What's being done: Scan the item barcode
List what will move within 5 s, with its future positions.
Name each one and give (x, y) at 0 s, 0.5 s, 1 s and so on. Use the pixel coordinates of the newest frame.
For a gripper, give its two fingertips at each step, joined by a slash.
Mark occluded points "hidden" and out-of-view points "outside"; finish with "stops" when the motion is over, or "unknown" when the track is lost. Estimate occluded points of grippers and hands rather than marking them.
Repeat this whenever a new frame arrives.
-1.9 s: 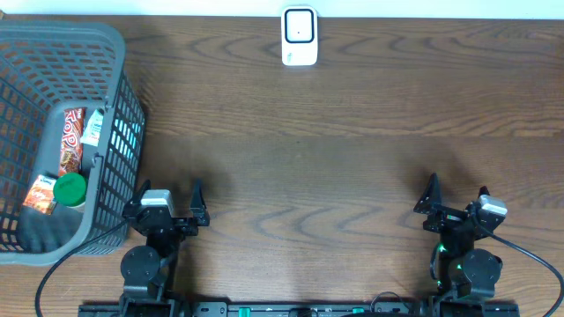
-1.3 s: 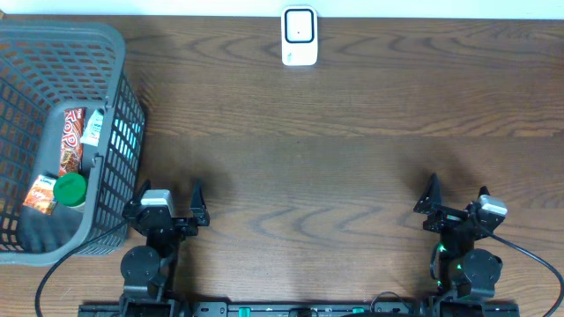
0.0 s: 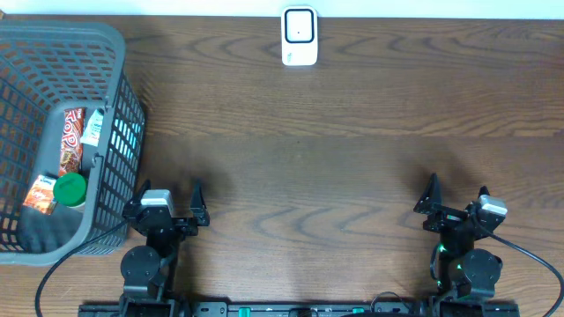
robot's left gripper: (150, 181)/(197, 180) (150, 181)/(197, 180) (156, 180)/(202, 182) (166, 125)/(215, 135) (170, 94)/(220, 108) (105, 69)/(172, 78) (11, 91)/(81, 69) outside/(22, 121) (41, 196)/(76, 161) (66, 216)/(97, 182) (75, 217)/(96, 192)

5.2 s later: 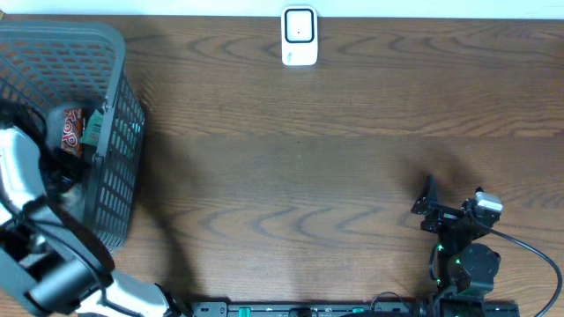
green-lidded white jar: (67, 185) (214, 81) (241, 97) (287, 124) (323, 145) stops
robot's left gripper: (59, 205)/(81, 180) (90, 101)/(124, 79) (274, 129)/(307, 132) (309, 149)/(338, 154) (304, 120)/(348, 129) (25, 83)/(59, 62) outside/(23, 122) (28, 212)/(45, 172) (27, 215)/(47, 177) (37, 212)/(50, 187) (4, 194)/(15, 166)

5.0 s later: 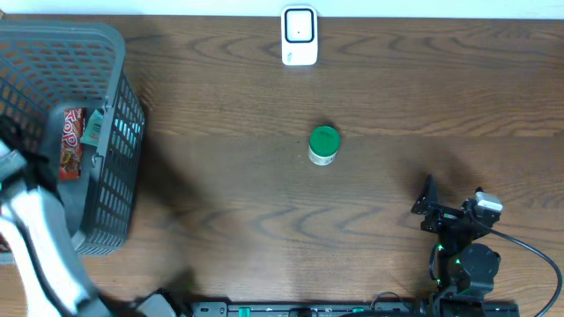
small orange packet: hidden (89, 98) hidden (268, 164) stops
red candy bar: (71, 144) (71, 144) (71, 144) (71, 144) hidden (71, 144) (67, 141) (55, 134) (42, 127) (154, 131) (297, 137)
robot's left gripper: (4, 194)/(15, 166) (144, 103)/(164, 90) (259, 148)/(283, 142) (244, 141)/(285, 140) (35, 123)/(82, 85) (37, 160)/(75, 133) (55, 155)/(95, 140) (62, 143)/(74, 138) (59, 147)/(61, 146) (176, 63)/(179, 63) (299, 129)/(301, 129)

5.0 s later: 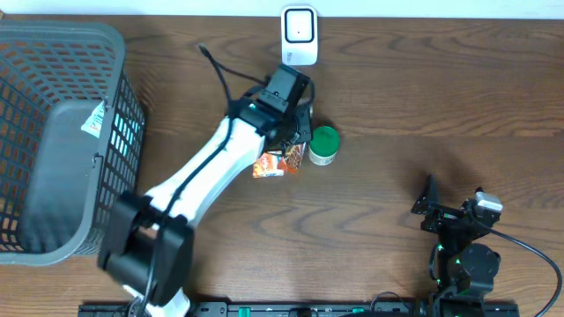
red candy bar: (297, 137) (324, 163) (352, 188) stops
light teal wipes pack: (107, 127) (107, 127) (107, 127) (107, 127) (107, 127) (107, 127) hidden hidden hidden (158, 110) (289, 166)
robot's left gripper: (299, 129)/(301, 129) (348, 140)/(350, 140) (357, 184)/(364, 186) (352, 125)/(397, 148) (59, 94)/(115, 64) (42, 154)/(66, 112) (89, 155)/(107, 120) (110, 142)/(120, 123) (40, 125)/(42, 121) (232, 102)/(235, 101) (291, 172)/(295, 171)

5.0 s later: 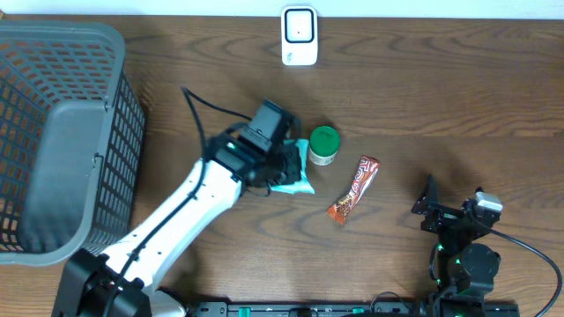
light teal wipes pack: (289, 166) (288, 195) (285, 205) (284, 203) (287, 203) (287, 203) (288, 203) (292, 202) stops
robot's left gripper: (291, 172)/(295, 171) (289, 191)/(299, 189) (292, 174)/(297, 174) (290, 196)/(291, 195) (309, 196)/(311, 196) (265, 196)/(266, 196) (244, 196)/(246, 196) (265, 207)/(267, 206) (271, 205)/(272, 204) (257, 179)/(258, 178) (268, 195)/(270, 195)

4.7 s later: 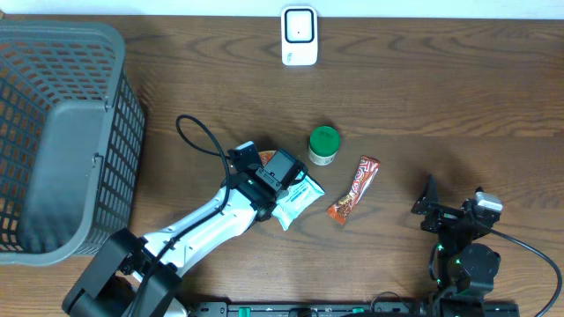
light teal wipes pack: (295, 202) (294, 202) (295, 200) (296, 199) (301, 201) (309, 203) stops
robot's left gripper: (259, 183)/(261, 183) (267, 203)/(268, 202) (280, 212)/(281, 211) (275, 185)/(277, 184) (286, 193)/(287, 193) (288, 192)/(289, 192) (192, 115)/(246, 113) (22, 79)/(91, 49) (20, 93)/(98, 75) outside/(45, 168) outside/(70, 192)
robot's right gripper: (431, 175)/(476, 187) (431, 175)/(476, 187) (431, 175)/(476, 187) (431, 175)/(476, 187) (431, 175)/(476, 187) (431, 175)/(476, 187) (433, 175)/(479, 187) (400, 183)/(439, 185) (376, 153)/(423, 153) (327, 149)/(367, 146) (302, 136)/(343, 132)

